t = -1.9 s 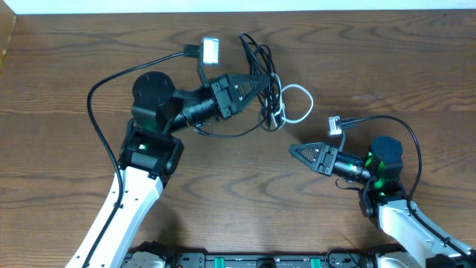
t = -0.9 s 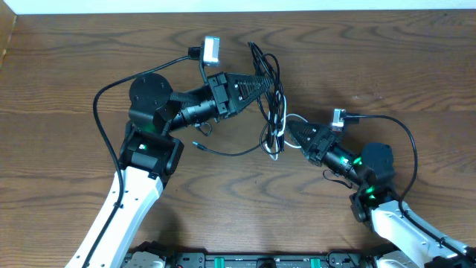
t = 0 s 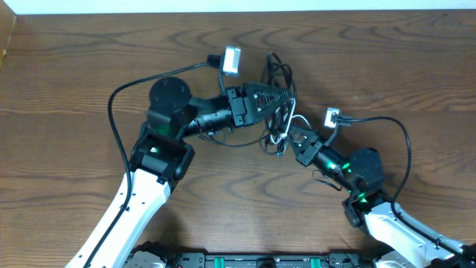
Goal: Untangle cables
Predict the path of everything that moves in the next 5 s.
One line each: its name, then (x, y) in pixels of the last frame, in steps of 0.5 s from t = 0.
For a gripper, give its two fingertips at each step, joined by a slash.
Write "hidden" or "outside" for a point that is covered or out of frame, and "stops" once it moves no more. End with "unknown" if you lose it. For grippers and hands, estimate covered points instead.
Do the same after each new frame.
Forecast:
black cable: (276, 106) (265, 124) (264, 124) (268, 121) (264, 122) (265, 125) (265, 125) (265, 125) (273, 133) (280, 140) (283, 143)
white cable: (287, 127) (283, 123) (281, 124) (280, 127) (278, 127) (279, 132) (281, 132) (283, 132) (286, 137) (289, 141) (290, 143)
robot's left gripper: (282, 98)/(291, 97) (253, 123)/(275, 115) (249, 124)/(263, 118) (257, 118)/(258, 118) (262, 113)/(263, 113) (261, 114)/(264, 112) (262, 112)/(263, 112) (256, 119)/(262, 118) (219, 153)/(244, 131) (256, 178)/(275, 149) (263, 186)/(279, 162)
robot's right gripper: (284, 126)/(284, 126) (292, 126)/(292, 126) (293, 127)/(293, 127) (296, 128)/(296, 128) (295, 135)/(295, 135) (294, 139)/(294, 139) (294, 141)/(294, 141) (292, 138)/(292, 138) (298, 140)/(298, 140) stops

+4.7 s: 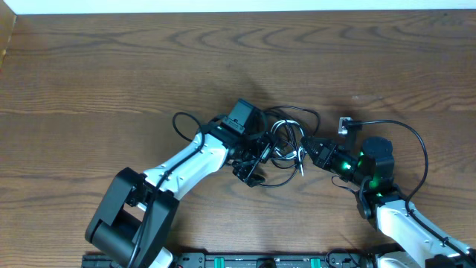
black cable: (283, 143) (283, 143) (283, 144) (283, 144) (283, 144) (284, 141) (274, 135) (264, 134) (263, 137) stops
robot's left gripper: (266, 179)/(285, 152) (260, 182)/(276, 158) (266, 170)/(278, 152) (263, 170)/(275, 152) (271, 166)/(279, 153) (276, 162)/(277, 161) (257, 134)/(258, 133) (242, 119)/(244, 118) (232, 152)/(256, 132) (240, 173)/(260, 147) (242, 168)/(259, 140)
robot's right gripper: (302, 140)/(302, 140) (302, 140)/(302, 140) (300, 142)/(300, 142) (299, 143)/(299, 143) (299, 143)/(299, 143) (299, 143)/(299, 143) (298, 149)/(300, 150) (296, 149)/(302, 154) (294, 149)/(304, 155) stops

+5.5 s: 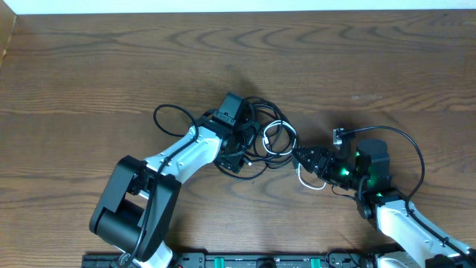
black cable: (262, 137) (260, 138) (258, 138) (250, 143) (232, 153) (233, 153) (234, 153) (235, 152) (239, 152) (240, 145) (240, 129)
white cable: (287, 147) (287, 149) (287, 152) (281, 156) (266, 163) (266, 163) (270, 165) (270, 165) (272, 165) (270, 166) (261, 165)
robot's left gripper: (242, 162)/(258, 133) (256, 152)/(259, 149) (257, 154)/(258, 152) (210, 170)/(211, 168) (194, 164)/(217, 136) (217, 197)/(231, 164) (224, 199)/(226, 166) (224, 199)/(227, 166) (230, 186)/(232, 175) (228, 180)/(229, 178) (236, 125)/(237, 124)
robot's right gripper: (294, 151)/(305, 159) (294, 152)/(305, 160) (294, 156)/(305, 166) (294, 157)/(306, 166) (294, 157)/(306, 166) (292, 159)/(309, 170) (292, 164)/(310, 176) (292, 164)/(310, 176) (292, 165)/(310, 176) (292, 163)/(310, 174) (316, 138)/(329, 137)

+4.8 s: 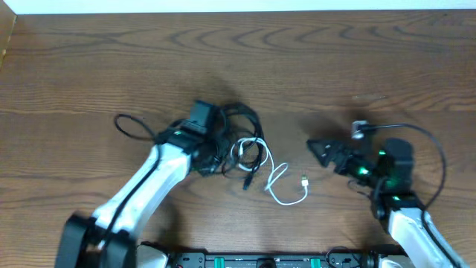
black cable: (238, 138) (244, 115) (267, 93) (268, 101) (271, 105) (274, 102) (278, 100) (273, 100) (263, 100) (266, 112) (266, 105)
white cable: (266, 167) (252, 162) (265, 140) (269, 147) (274, 150) (273, 148) (273, 147) (271, 146) (269, 145) (274, 158) (271, 152)
robot's left gripper: (226, 150)/(227, 149) (249, 106)/(250, 106) (264, 85)/(265, 84) (266, 84)/(267, 84) (276, 89)/(277, 88) (293, 84)/(293, 84) (285, 78)/(285, 78) (270, 77)/(271, 76) (267, 75)/(268, 74) (268, 74)/(268, 73) (269, 71)/(269, 70)
robot's right gripper: (312, 139)/(327, 144) (313, 144)/(322, 142) (304, 152)/(311, 159) (299, 155)/(302, 160) (279, 154)/(283, 165) (264, 159)/(268, 170) (242, 170)/(245, 172) (246, 178)/(260, 176) (285, 145)/(299, 139) (282, 150)/(294, 148) (272, 159)/(279, 158)

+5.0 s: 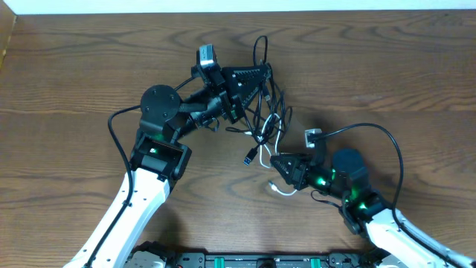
black cable: (266, 105) (272, 105) (235, 82) (250, 91) (268, 99) (276, 102) (277, 101) (277, 102) (276, 101) (263, 101) (247, 103)
white cable: (271, 152) (284, 153) (255, 115) (269, 133) (273, 144) (278, 147) (278, 149) (279, 150) (285, 150) (310, 146) (340, 141)
robot's left gripper: (269, 71)/(269, 70) (268, 71)/(268, 70) (231, 50)/(231, 49) (253, 57)/(252, 56) (275, 68)/(275, 67) (285, 75)/(285, 74) (285, 75)/(285, 74) (285, 75)/(285, 74) (283, 74)/(283, 73) (239, 56)/(239, 56) (214, 77)/(214, 76)
robot's right gripper: (272, 159)/(279, 158) (305, 151)/(305, 151) (361, 144)/(362, 144) (312, 148)/(319, 145) (286, 151)/(293, 147) (281, 138)/(286, 136) (280, 135)/(287, 134) (273, 134)/(278, 133) (282, 130)/(282, 130) (358, 135)/(358, 135) (410, 147)/(410, 147)

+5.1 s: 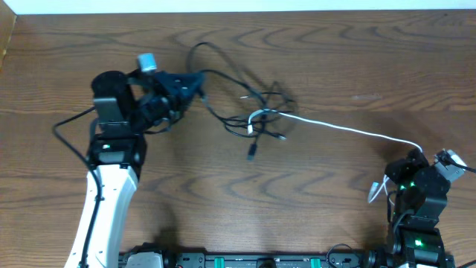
black cable: (244, 103) (216, 114) (208, 129) (227, 130) (232, 132) stops
white cable: (346, 140) (373, 156) (399, 159) (383, 142) (380, 166) (385, 172) (390, 172) (390, 174) (390, 176) (391, 174) (398, 169)
robot's left gripper: (198, 77)/(198, 76) (165, 85)/(165, 83) (177, 101)/(178, 100) (225, 113)/(226, 112) (224, 124)/(225, 123) stops
robot's right gripper: (416, 151)/(416, 151) (421, 160)/(421, 160) (416, 155)/(416, 155) (396, 137)/(396, 137) (372, 150)/(382, 159) (376, 153)/(402, 181) (380, 169)/(404, 200) (384, 183)/(406, 216) (396, 186)/(413, 221) (406, 198)/(411, 212) (410, 187)/(410, 187)

